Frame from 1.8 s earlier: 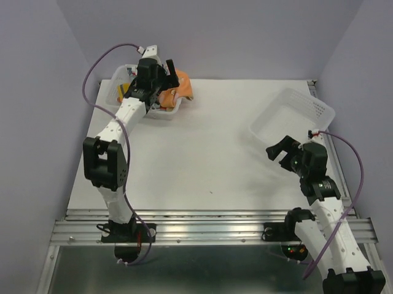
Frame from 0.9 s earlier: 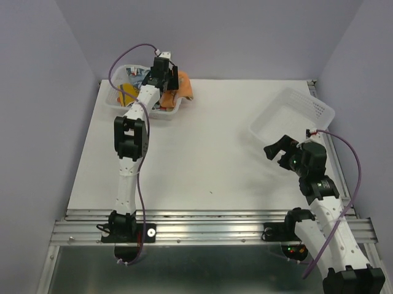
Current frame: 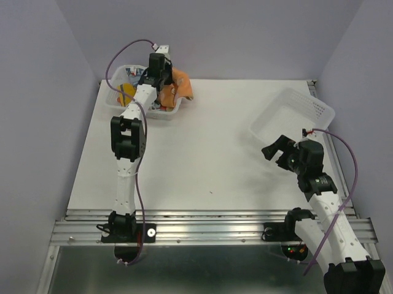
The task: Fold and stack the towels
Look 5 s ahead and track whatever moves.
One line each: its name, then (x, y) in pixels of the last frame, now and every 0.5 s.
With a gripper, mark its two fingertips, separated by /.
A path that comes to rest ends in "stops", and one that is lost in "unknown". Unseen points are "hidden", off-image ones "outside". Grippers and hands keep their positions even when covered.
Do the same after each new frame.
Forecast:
orange polka-dot towel: (176, 87) (170, 70) (207, 103) (221, 146) (210, 181) (209, 181) (204, 176) (194, 160) (190, 150) (193, 146) (193, 145)
robot's left gripper: (171, 77)/(171, 77) (170, 36)/(170, 36) (218, 68)/(218, 68) (210, 87)/(210, 87) (156, 165)/(171, 154) (140, 151)/(155, 137) (142, 155)/(158, 142) (143, 161)/(158, 149) (140, 167)/(155, 154) (136, 168)/(151, 154) (135, 168)/(149, 154)
robot's right gripper: (262, 149)/(277, 156) (262, 149)/(277, 155) (262, 148)/(276, 153) (261, 151)/(276, 154) (251, 158)/(264, 160) (221, 184)/(237, 181) (213, 182)/(232, 179) (207, 148)/(221, 138) (211, 131)/(226, 121) (181, 166)/(201, 159) (186, 176)/(206, 172)

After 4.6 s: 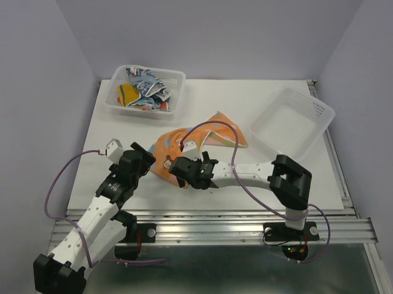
orange polka-dot towel: (193, 145) (193, 145) (193, 145) (197, 149) (201, 150) (201, 150) (202, 149) (207, 141) (203, 135) (194, 160) (204, 164)
robot's left gripper: (136, 167)/(150, 154) (135, 168)/(149, 154) (135, 168)/(149, 154) (149, 170)/(164, 159) (162, 182)/(177, 174) (165, 182)/(172, 179) (171, 180)/(171, 180) (180, 148)/(180, 148) (177, 103)/(177, 103) (160, 120)/(160, 120) (175, 115)/(175, 115)
robot's right gripper: (186, 175)/(205, 168) (185, 177)/(205, 172) (189, 183)/(201, 181) (216, 185)/(221, 185) (223, 180)/(223, 180) (223, 180)/(223, 180) (224, 179)/(224, 179) (224, 158)/(224, 158) (238, 107)/(238, 107) (235, 115)/(235, 115) (232, 107)/(232, 107)

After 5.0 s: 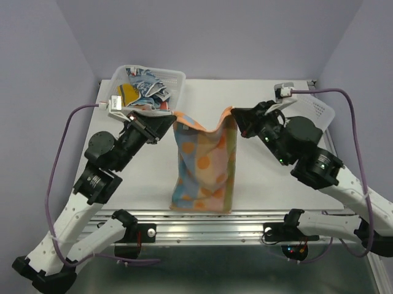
orange polka-dot towel: (204, 164) (205, 143) (203, 145) (203, 154) (202, 158) stops
robot's left gripper: (175, 115)/(175, 115) (175, 101)/(175, 101) (180, 102)/(180, 102) (176, 127)/(176, 127) (175, 153)/(175, 153) (176, 161)/(176, 161) (175, 177)/(175, 177) (166, 180)/(179, 172) (165, 151)/(182, 144) (169, 142)/(182, 137) (172, 140)/(180, 137)
robot's right gripper: (232, 107)/(232, 107) (238, 94)/(238, 94) (234, 101)/(234, 101) (231, 129)/(231, 129) (227, 156)/(227, 156) (230, 158)/(230, 158) (230, 176)/(230, 176) (223, 176)/(237, 176) (216, 144)/(235, 143) (225, 136)/(237, 135) (228, 137)/(232, 137)

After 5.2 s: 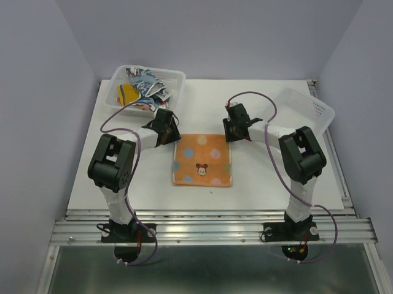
orange polka-dot towel: (202, 160) (202, 159) (201, 159) (201, 160) (201, 164) (201, 171) (201, 173) (201, 174) (201, 174) (202, 174) (207, 171)
robot's left gripper: (172, 139)/(180, 137) (178, 137)/(178, 137) (177, 137)/(177, 137) (177, 136)/(177, 136) (176, 145)/(176, 145) (174, 160)/(174, 160) (173, 168)/(173, 168) (168, 179)/(181, 173) (158, 175)/(172, 167) (155, 175)/(170, 166) (154, 174)/(169, 165)
robot's right gripper: (228, 138)/(232, 137) (226, 137)/(231, 136) (226, 136)/(231, 135) (227, 136)/(227, 136) (225, 141)/(225, 141) (225, 161)/(225, 161) (225, 173)/(225, 173) (222, 180)/(234, 177) (220, 176)/(238, 174) (221, 176)/(231, 175) (233, 169)/(233, 169)

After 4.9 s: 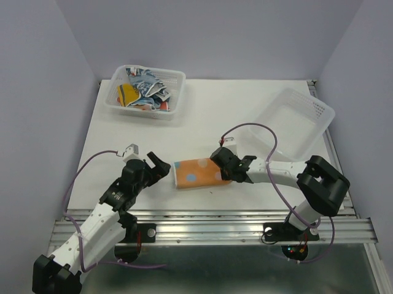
orange polka-dot towel: (202, 173) (225, 165) (249, 146) (271, 130) (275, 131) (280, 129) (282, 128) stops
robot's left gripper: (154, 174)/(169, 165) (152, 175)/(167, 165) (150, 174)/(166, 164) (145, 170)/(161, 159) (143, 171)/(159, 160) (140, 166)/(156, 155) (139, 166)/(155, 154) (136, 146)/(152, 133) (138, 91)/(158, 89) (141, 86)/(159, 89) (138, 83)/(143, 83)
robot's right gripper: (227, 171)/(227, 171) (248, 152)/(248, 152) (267, 128)/(267, 128) (289, 104)/(289, 104) (289, 112)/(289, 112) (292, 113)/(292, 113) (290, 120)/(300, 104) (288, 79)/(311, 69) (242, 124)/(258, 124) (247, 126)/(264, 128) (247, 128)/(264, 130)

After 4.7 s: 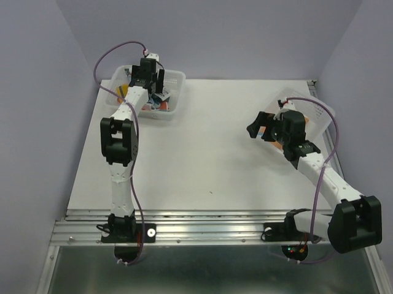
blue and white patterned towel: (147, 83) (147, 83) (149, 64) (176, 75) (213, 134) (208, 170) (208, 170) (208, 170) (207, 170) (206, 170) (206, 167)
robot's left gripper: (137, 85)/(155, 88) (142, 83)/(142, 83) (137, 52)/(137, 52) (169, 37)/(169, 37) (181, 109)/(197, 110) (159, 147)/(177, 141) (181, 191)/(198, 189) (187, 209)/(204, 207) (186, 212)/(200, 209) (191, 211)/(195, 210) (196, 203)/(196, 203)
robot's right gripper: (247, 127)/(264, 129) (247, 129)/(264, 131) (248, 128)/(265, 130) (250, 128)/(267, 130) (255, 130)/(272, 132) (226, 160)/(245, 158) (235, 180)/(250, 179) (238, 189)/(248, 188) (237, 186)/(240, 185) (235, 186)/(237, 186) (237, 188)/(237, 188)

